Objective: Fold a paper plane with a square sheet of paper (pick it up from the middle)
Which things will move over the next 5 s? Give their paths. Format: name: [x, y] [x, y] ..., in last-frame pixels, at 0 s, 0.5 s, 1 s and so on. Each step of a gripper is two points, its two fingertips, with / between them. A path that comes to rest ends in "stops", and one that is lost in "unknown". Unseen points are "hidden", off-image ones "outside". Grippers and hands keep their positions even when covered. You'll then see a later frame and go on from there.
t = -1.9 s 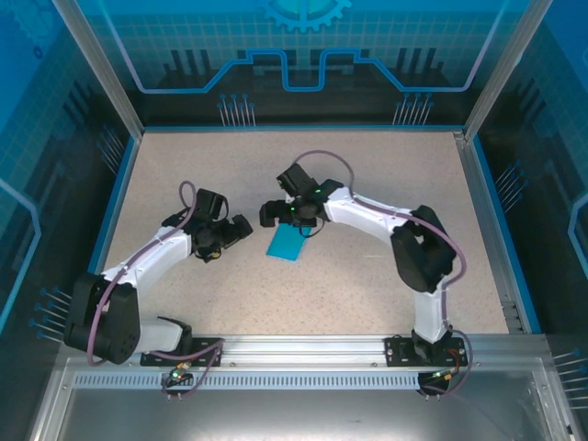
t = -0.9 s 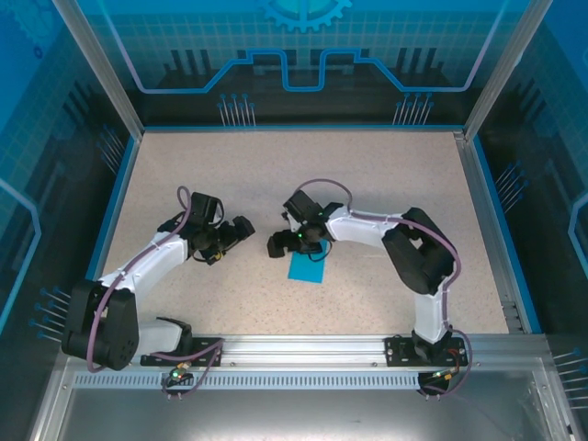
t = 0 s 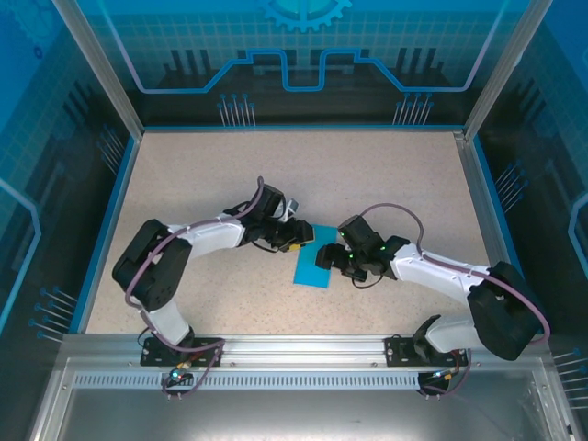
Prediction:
robot's right gripper: [320, 262]/[342, 270] [319, 269]/[335, 277] [317, 278]/[330, 285] [320, 282]/[328, 288] [327, 282]/[327, 282] [332, 285]/[332, 285] [339, 288]/[339, 288] [331, 278]/[331, 278] [314, 270]/[314, 270] stops

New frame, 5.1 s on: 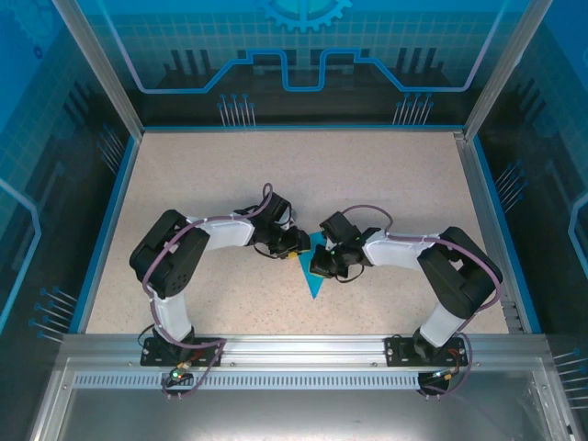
robot's left gripper: [300, 253]/[309, 250] [300, 254]/[308, 251] [300, 255]/[309, 251] [300, 255]/[309, 251] [300, 255]/[309, 251] [296, 245]/[304, 241] [284, 243]/[293, 239] [287, 250]/[296, 245] [292, 256]/[301, 251] [301, 260]/[304, 259] [306, 271]/[307, 270]

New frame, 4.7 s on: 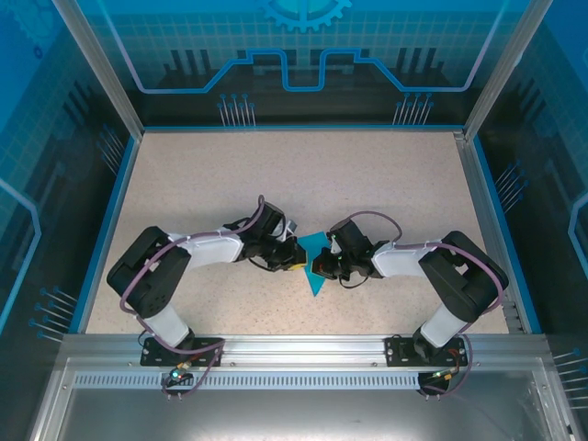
robot's right gripper: [314, 271]/[314, 271] [314, 271]/[314, 271] [314, 271]/[314, 271] [315, 270]/[315, 270] [317, 290]/[317, 290] [318, 291]/[318, 291] [316, 295]/[316, 295] [318, 278]/[318, 278] [321, 277]/[321, 277] [323, 265]/[323, 265] [328, 265]/[328, 265]

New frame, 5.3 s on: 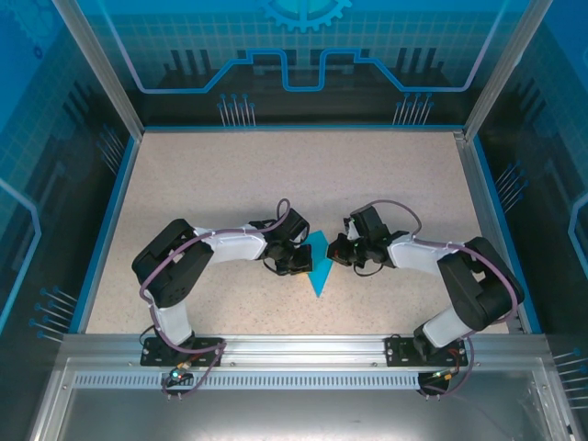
robot's left gripper: [308, 272]/[308, 272] [308, 272]/[308, 272] [308, 271]/[308, 271] [308, 265]/[308, 265] [307, 260]/[308, 260] [310, 282]/[312, 282] stops
robot's right gripper: [328, 256]/[328, 256] [334, 257]/[334, 257] [336, 249]/[336, 249] [322, 266]/[322, 266] [319, 267]/[319, 267] [319, 267]/[319, 267] [319, 267]/[319, 267] [318, 272]/[318, 272] [319, 275]/[319, 275] [328, 262]/[328, 262] [337, 247]/[337, 247]

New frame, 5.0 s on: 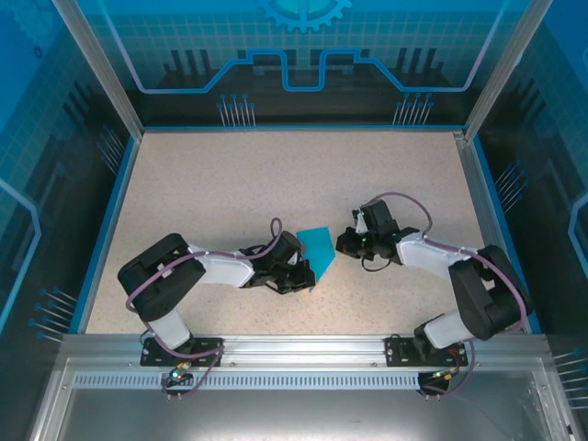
robot's left gripper: [313, 285]/[313, 285] [313, 285]/[313, 285] [312, 289]/[312, 289] [303, 296]/[303, 296] [307, 271]/[308, 270] [307, 261]/[307, 261] [302, 263]/[302, 263] stops
robot's right gripper: [337, 247]/[337, 247] [320, 267]/[320, 267] [320, 266]/[320, 266] [320, 262]/[321, 262] [330, 241]/[342, 246] [329, 251]/[341, 256] [323, 251]/[332, 255] [322, 250]/[332, 255] [324, 247]/[335, 252] [323, 250]/[334, 254] [319, 251]/[328, 255]

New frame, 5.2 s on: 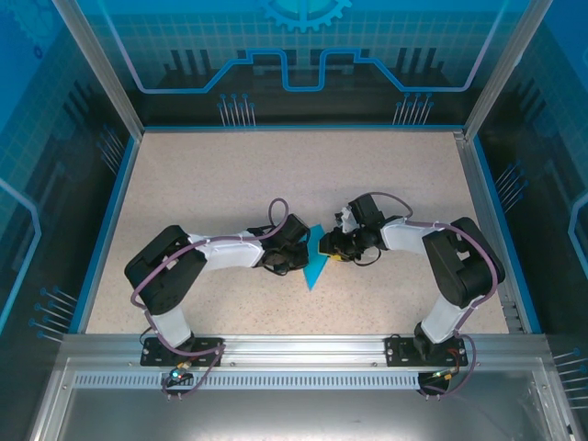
blue paper sheet: [311, 253] [317, 242] [323, 231] [326, 234] [327, 251] [328, 253] stops
robot's left gripper: [301, 263]/[301, 262] [293, 258]/[295, 258] [272, 240]/[291, 236] [276, 229]/[302, 232] [278, 239]/[303, 250] [298, 251]/[311, 265] [305, 253]/[311, 260] [307, 258]/[309, 261] [308, 262]/[310, 264] [310, 266]/[312, 267] [314, 267]/[316, 268]
robot's right gripper: [319, 252]/[326, 255] [320, 252]/[320, 252] [327, 229]/[327, 229] [325, 229]/[325, 229] [324, 244]/[324, 244] [321, 247]/[321, 247] [322, 248]/[322, 248] [320, 239]/[328, 250] [322, 239]/[339, 250] [320, 249]/[335, 255] [318, 255]/[332, 260]

